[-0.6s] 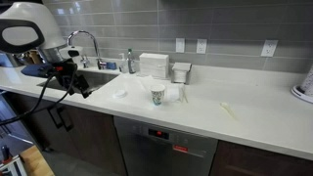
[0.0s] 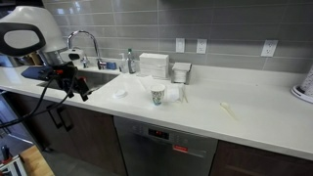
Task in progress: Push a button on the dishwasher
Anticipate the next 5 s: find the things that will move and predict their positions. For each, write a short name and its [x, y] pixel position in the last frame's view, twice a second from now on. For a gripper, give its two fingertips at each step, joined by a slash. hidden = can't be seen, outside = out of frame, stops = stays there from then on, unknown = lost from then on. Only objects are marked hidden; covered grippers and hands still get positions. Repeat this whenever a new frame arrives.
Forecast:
gripper: [86, 100]/[73, 97] [86, 100]/[73, 97] [93, 104]/[80, 97] [109, 121]/[97, 107] [130, 134]/[119, 117] [138, 147]/[129, 130] [139, 147]/[129, 129] [140, 154]/[131, 134] [145, 157]/[141, 146] [154, 148]/[154, 148] [162, 144]/[162, 144]

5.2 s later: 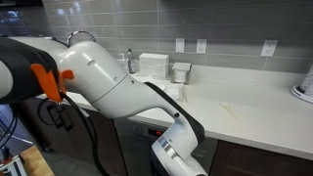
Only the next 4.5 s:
gripper: [165, 143]/[165, 143] [170, 143]/[170, 142] [171, 143]/[171, 142] [170, 142]/[170, 142] [170, 142]/[170, 141] [169, 142]/[169, 141] [166, 150]/[166, 147] [160, 148]/[157, 133] [146, 139]/[136, 122] [142, 130]/[127, 119]

